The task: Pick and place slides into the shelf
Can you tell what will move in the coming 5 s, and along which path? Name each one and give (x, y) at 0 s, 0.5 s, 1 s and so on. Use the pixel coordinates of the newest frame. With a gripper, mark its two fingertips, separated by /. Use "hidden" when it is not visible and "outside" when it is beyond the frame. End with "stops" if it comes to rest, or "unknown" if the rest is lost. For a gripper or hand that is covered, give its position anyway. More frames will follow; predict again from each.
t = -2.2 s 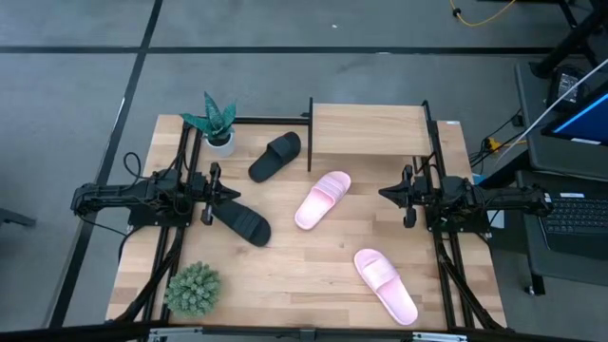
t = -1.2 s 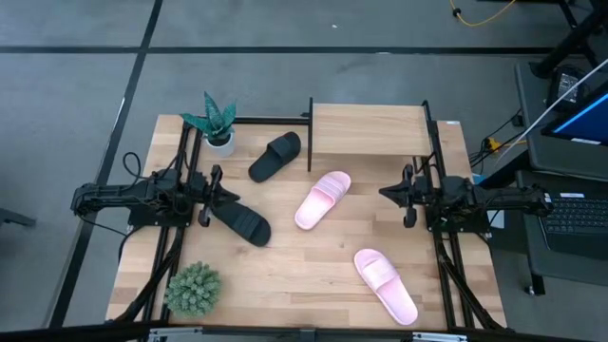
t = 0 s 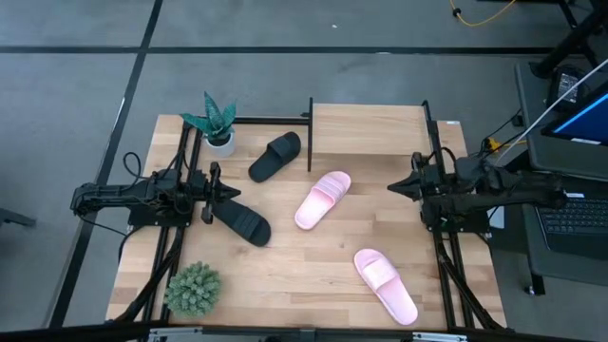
robot's left gripper: (241, 193)/(241, 193) (235, 187)/(235, 187) (239, 188)/(239, 188) (250, 182)/(250, 182) stops
robot's right gripper: (388, 188)/(388, 188) (393, 187)/(393, 187) (397, 198)/(397, 198) (405, 203)/(405, 203) (402, 221)/(402, 221) (408, 241)/(408, 241) (411, 267)/(411, 267) (415, 276)/(415, 276) (402, 281)/(402, 281) (399, 284)/(399, 284) (397, 280)/(398, 279)

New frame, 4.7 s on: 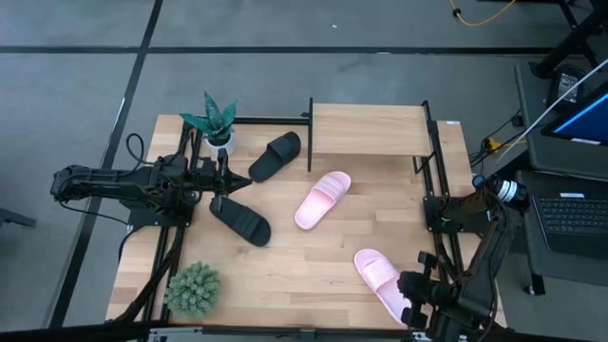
pink slide sandal: (386, 286) (386, 286) (386, 286) (386, 286) (382, 281) (377, 262) (373, 234) (371, 193) (396, 152) (407, 136) (411, 133)
robot's right gripper: (399, 282)/(399, 282) (396, 286)/(397, 280) (391, 287)/(393, 276) (390, 279)/(392, 269) (387, 271)/(387, 267) (386, 256)/(386, 255) (387, 222)/(388, 222) (388, 180)/(388, 179) (411, 138)/(411, 138) (423, 125)/(423, 125) (422, 120)/(422, 120)

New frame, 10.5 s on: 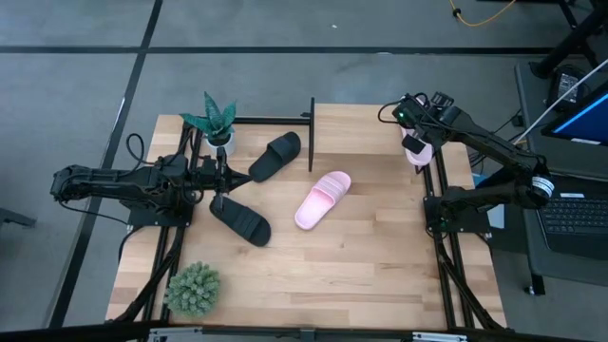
robot's left gripper: (253, 178)/(253, 178) (253, 178)/(253, 178) (253, 178)/(253, 178) (253, 178)/(253, 178) (253, 179)/(253, 179) (253, 179)/(253, 179) (253, 179)/(253, 179) (253, 179)/(253, 179) (253, 179)/(253, 179) (260, 185)/(260, 185) (267, 186)/(267, 187)
robot's right gripper: (425, 119)/(426, 117) (425, 119)/(426, 117) (425, 119)/(426, 117) (423, 121)/(426, 117) (422, 122)/(426, 116) (423, 127)/(427, 120) (421, 131)/(427, 125) (420, 134)/(421, 134) (385, 156)/(385, 156) (364, 181)/(365, 181) (363, 184)/(363, 183)

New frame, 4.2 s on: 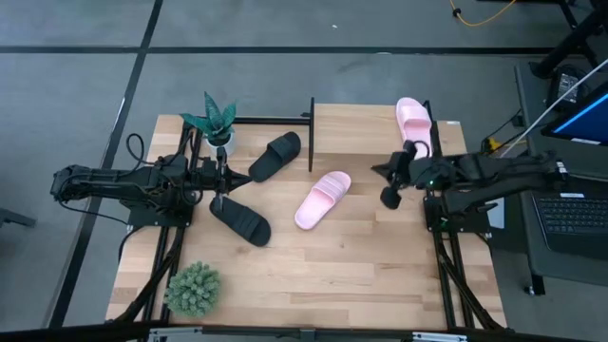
robot's left gripper: (253, 179)/(253, 179) (266, 186)/(266, 186) (267, 186)/(267, 186) (267, 191)/(267, 191) (262, 212)/(262, 212) stops
robot's right gripper: (372, 170)/(372, 170) (363, 183)/(363, 182) (360, 189)/(360, 188) (342, 191)/(342, 191) (324, 201)/(324, 201) (319, 203)/(321, 198) (320, 200)/(323, 193) (323, 197)/(326, 190) (323, 200)/(326, 192) (322, 200)/(327, 189) (324, 196)/(329, 186)

